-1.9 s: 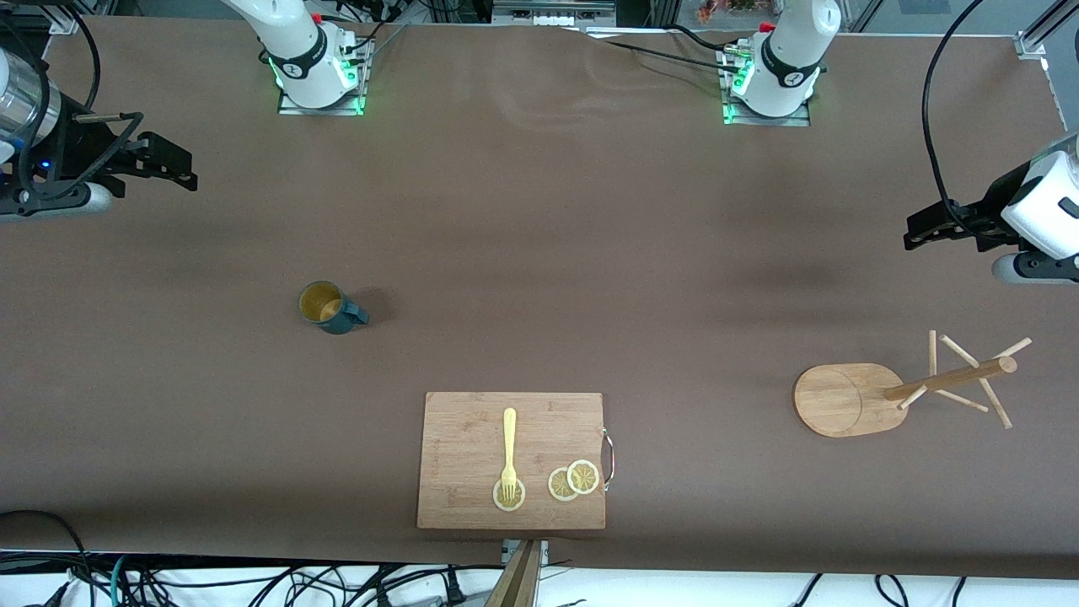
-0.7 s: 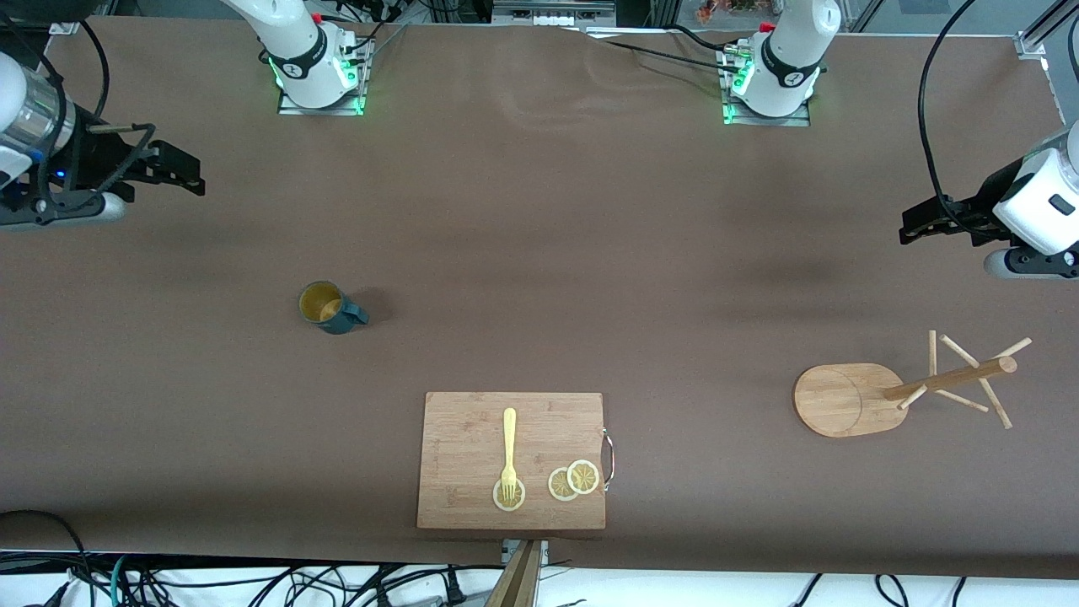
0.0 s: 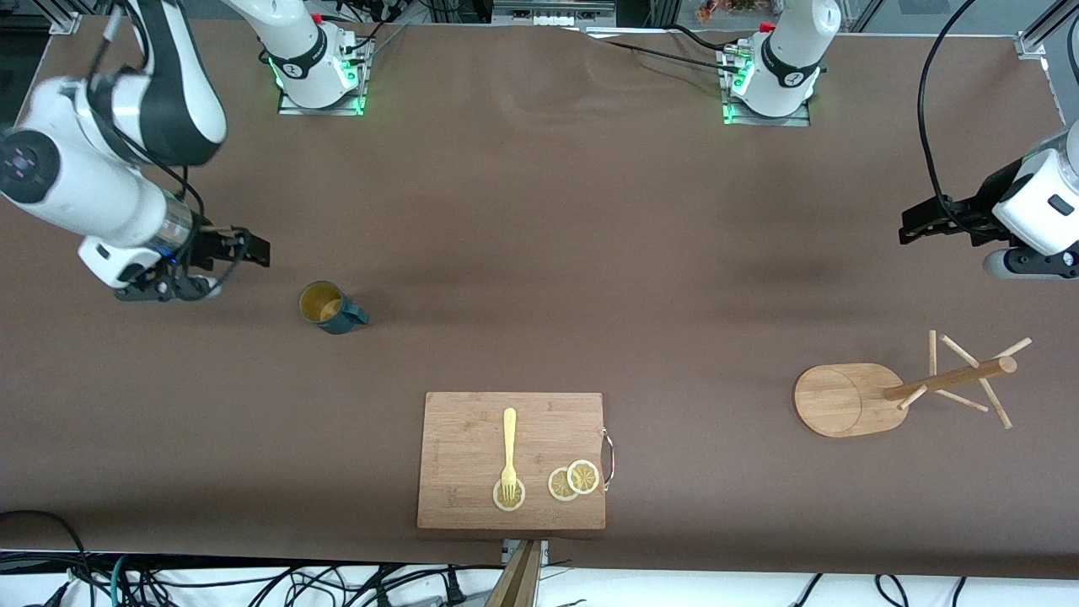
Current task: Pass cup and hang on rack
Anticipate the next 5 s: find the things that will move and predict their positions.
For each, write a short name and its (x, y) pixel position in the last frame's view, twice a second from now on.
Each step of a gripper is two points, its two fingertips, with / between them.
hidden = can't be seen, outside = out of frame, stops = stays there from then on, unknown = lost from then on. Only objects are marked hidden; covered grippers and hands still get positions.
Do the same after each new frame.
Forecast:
teal cup with yellow interior: (332, 309) (332, 309) (332, 309) (332, 309) (333, 308) (339, 303) (353, 303) (413, 292) (508, 272) (592, 241) (608, 237)
robot's right gripper: (212, 265)/(264, 262) (247, 297)/(294, 295) (270, 297)/(314, 297) (281, 296)/(314, 296) (292, 296)/(311, 296) (304, 296)/(307, 296) (313, 299)/(315, 299) (369, 290)/(371, 290) (482, 267)/(484, 267) (566, 238)/(568, 238) (584, 232)/(586, 232)

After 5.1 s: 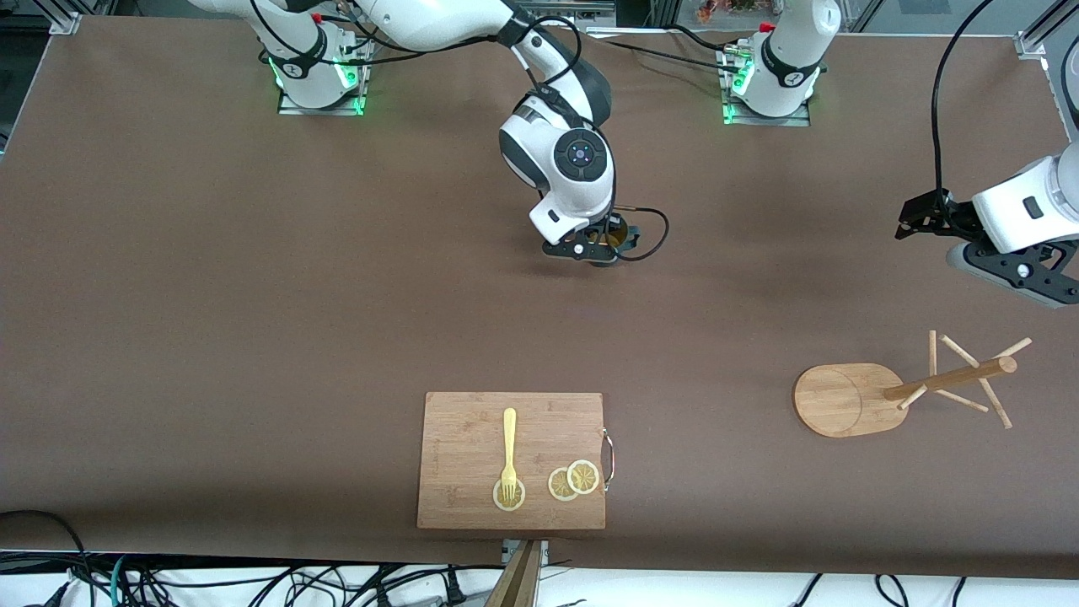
robot's left gripper: (900, 233)/(961, 260) (858, 224)/(897, 267) (816, 237)/(833, 288) (773, 246)/(778, 295) (730, 246)/(736, 291) (686, 230)/(692, 273) (663, 225)/(669, 267) (640, 224)/(646, 263) (633, 222)/(638, 261) (623, 217)/(629, 256) (620, 216)/(627, 254)
robot's right gripper: (584, 232)/(585, 233) (585, 231)/(586, 232) (577, 233)/(595, 236) (528, 235)/(577, 242) (395, 248)/(452, 264) (244, 225)/(307, 232) (193, 225)/(258, 224) (158, 226)/(223, 223) (147, 201)/(212, 199) (144, 201)/(211, 199) (130, 203)/(199, 201)

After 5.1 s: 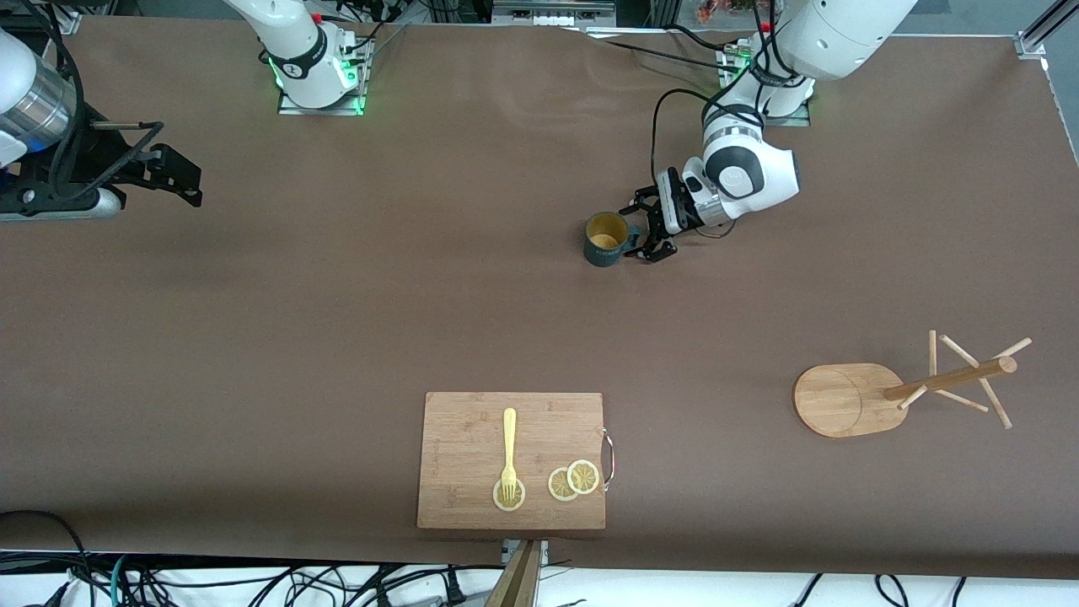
teal cup with yellow interior: (609, 238) (604, 238) (603, 238) (614, 251) (653, 270) (714, 282) (776, 293) (833, 295) (876, 298) (907, 310) (920, 321)
robot's left gripper: (620, 216)/(627, 254) (617, 225)/(621, 250) (617, 235)/(618, 244) (626, 251)/(629, 260) (650, 261)/(654, 270) (702, 268)/(707, 276) (772, 264)/(775, 270) (829, 249)/(830, 253) (874, 249)/(872, 250) (901, 267)/(896, 267) (921, 286)/(914, 286)

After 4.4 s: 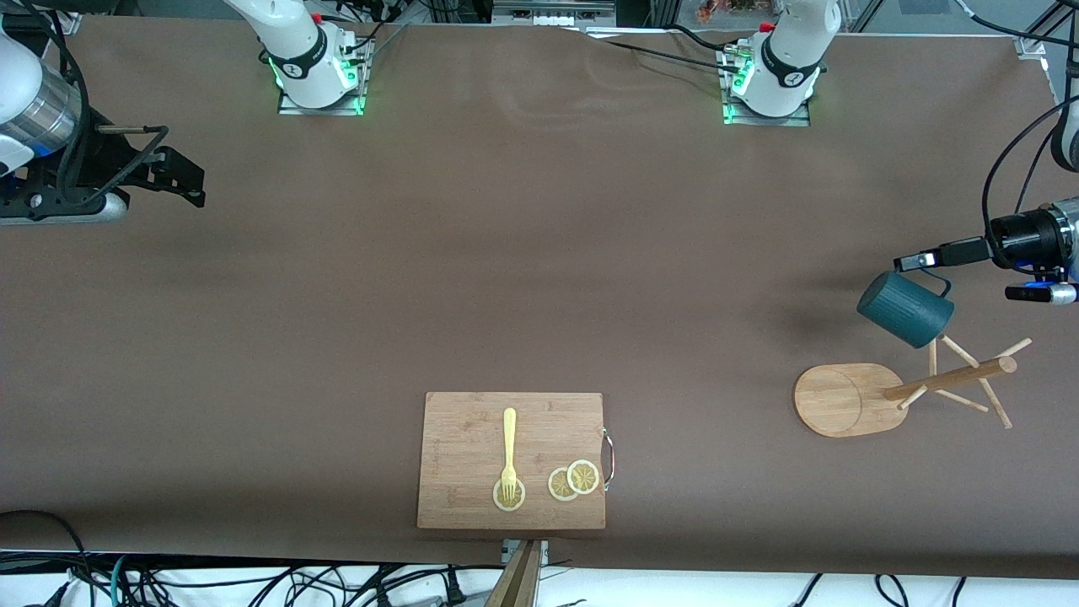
teal cup with yellow interior: (905, 309) (918, 320) (932, 331) (944, 342) stops
robot's left gripper: (899, 265)/(895, 265) (919, 284)/(912, 284) (939, 296)/(931, 295) (939, 301)/(930, 301) (947, 303)/(927, 305) (970, 300)/(929, 307) (979, 269)/(945, 279) (1001, 237)/(985, 253) (971, 223)/(985, 243) (925, 235)/(969, 257) (924, 250)/(986, 274)
robot's right gripper: (131, 204)/(200, 202) (131, 204)/(200, 202) (131, 204)/(200, 202) (131, 204)/(200, 202) (131, 204)/(200, 202) (131, 204)/(200, 202) (131, 204)/(200, 202) (131, 204)/(200, 202) (132, 200)/(200, 202) (123, 203)/(190, 208) (112, 209)/(177, 215)

